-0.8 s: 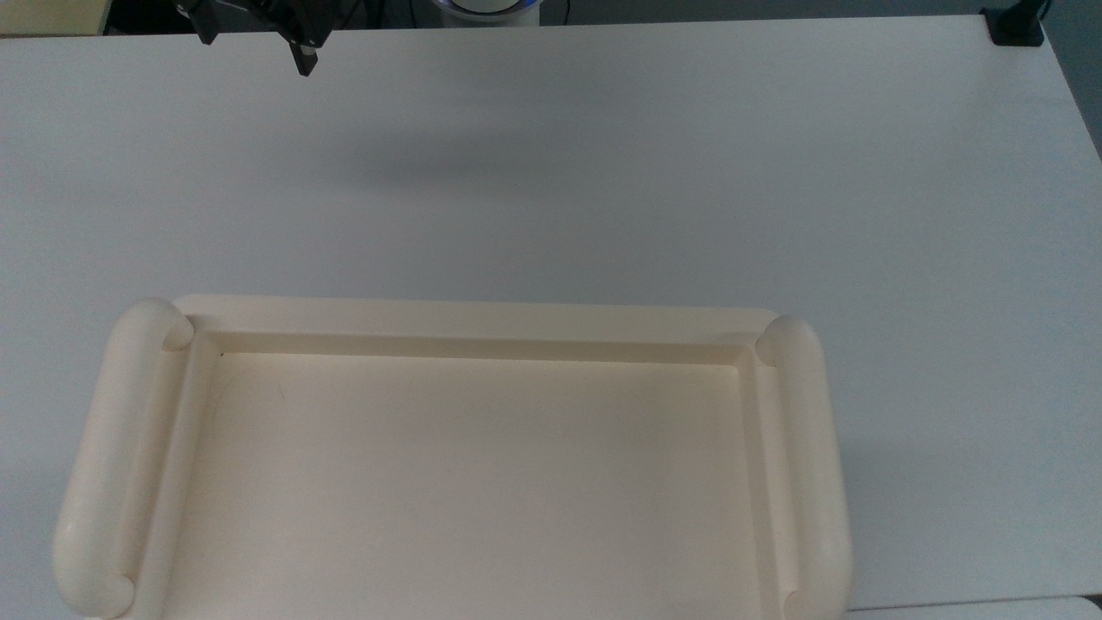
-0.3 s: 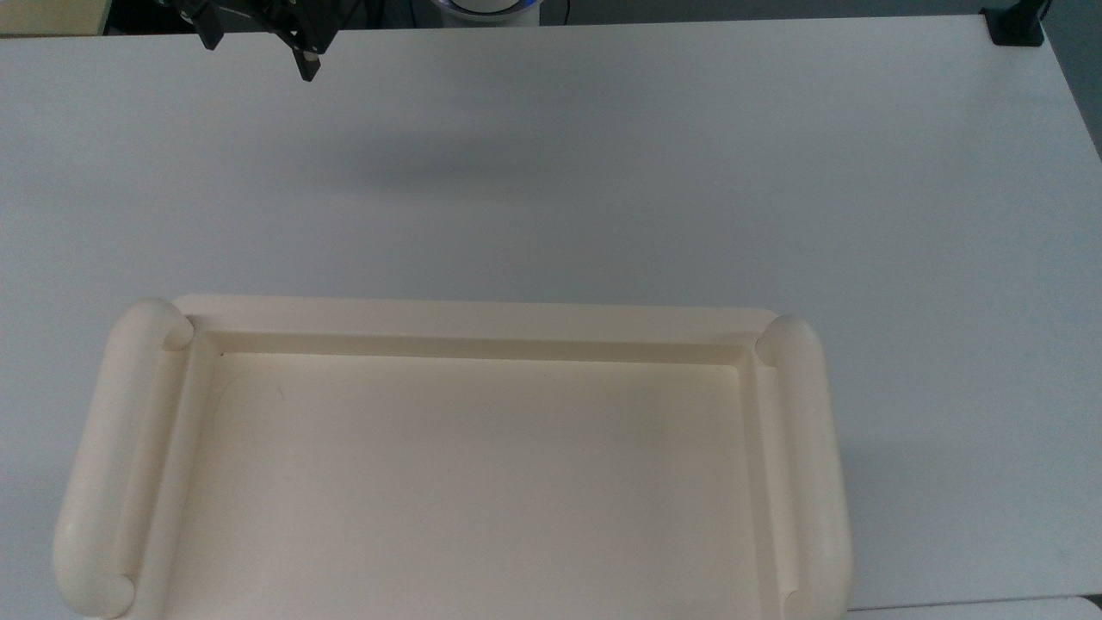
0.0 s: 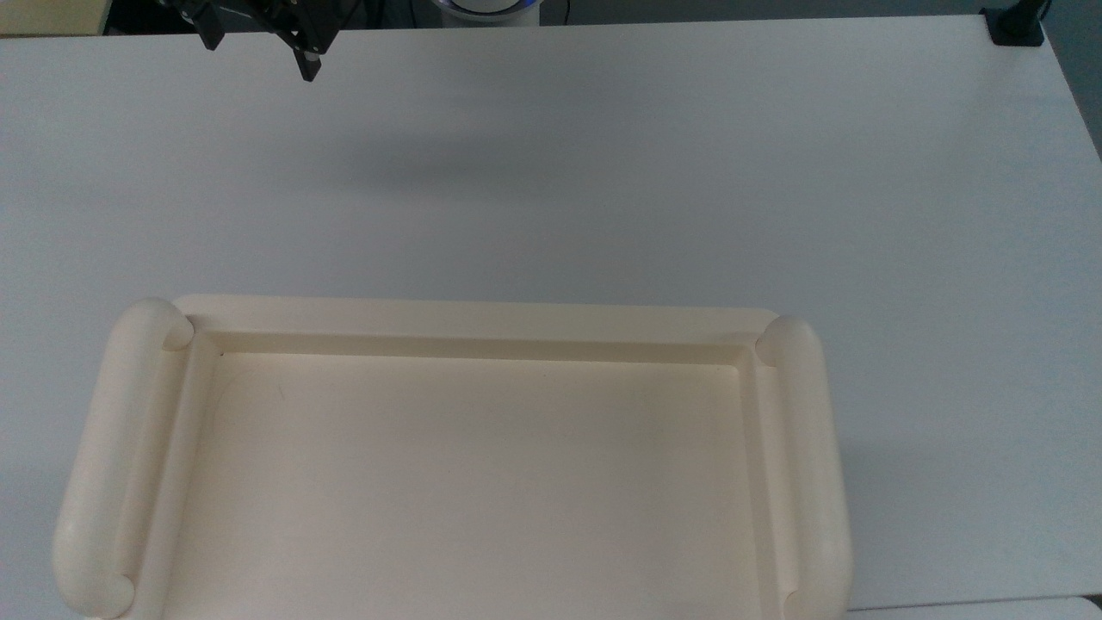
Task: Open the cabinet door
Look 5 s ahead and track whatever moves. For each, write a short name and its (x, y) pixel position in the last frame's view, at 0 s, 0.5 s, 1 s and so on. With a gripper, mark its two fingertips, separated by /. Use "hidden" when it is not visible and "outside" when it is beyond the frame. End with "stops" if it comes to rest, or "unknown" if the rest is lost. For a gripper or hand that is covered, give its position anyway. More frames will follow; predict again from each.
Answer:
gripper: (228, 52)/(315, 81) (227, 55)/(317, 78) (232, 63)/(324, 82) (224, 97)/(318, 115) (313, 177)/(410, 184) (404, 211)/(511, 209) (525, 226)/(646, 217) (562, 297)/(686, 296) (601, 350)/(719, 350) (639, 369)/(709, 369) (644, 375)/(694, 376)

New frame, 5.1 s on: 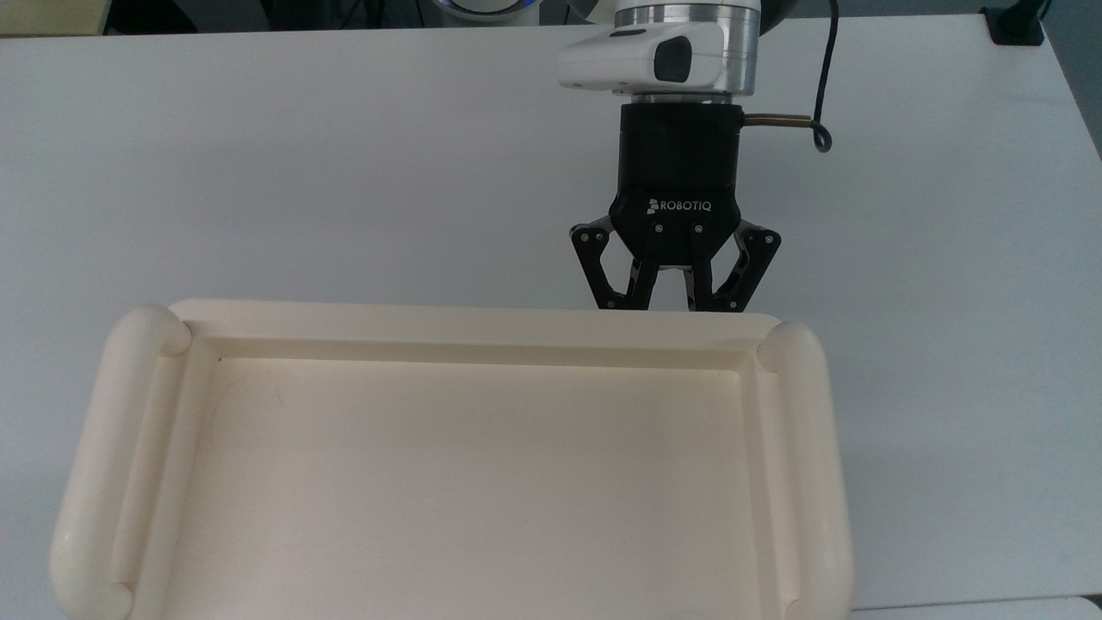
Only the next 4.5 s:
cream cabinet door: hidden hidden hidden (462, 334) (437, 293) (386, 234) (334, 215) (297, 207) (283, 207) (282, 207)
cream plastic cabinet: (462, 475) (462, 475) (460, 469) (447, 460) stops
gripper: (642, 376)/(690, 377) (636, 381)/(671, 382) (636, 376)/(666, 377) (611, 325)/(636, 327) (546, 201)/(571, 200) (379, 72)/(471, 73) outside outside/(396, 8) (291, 2)/(387, 18) unknown

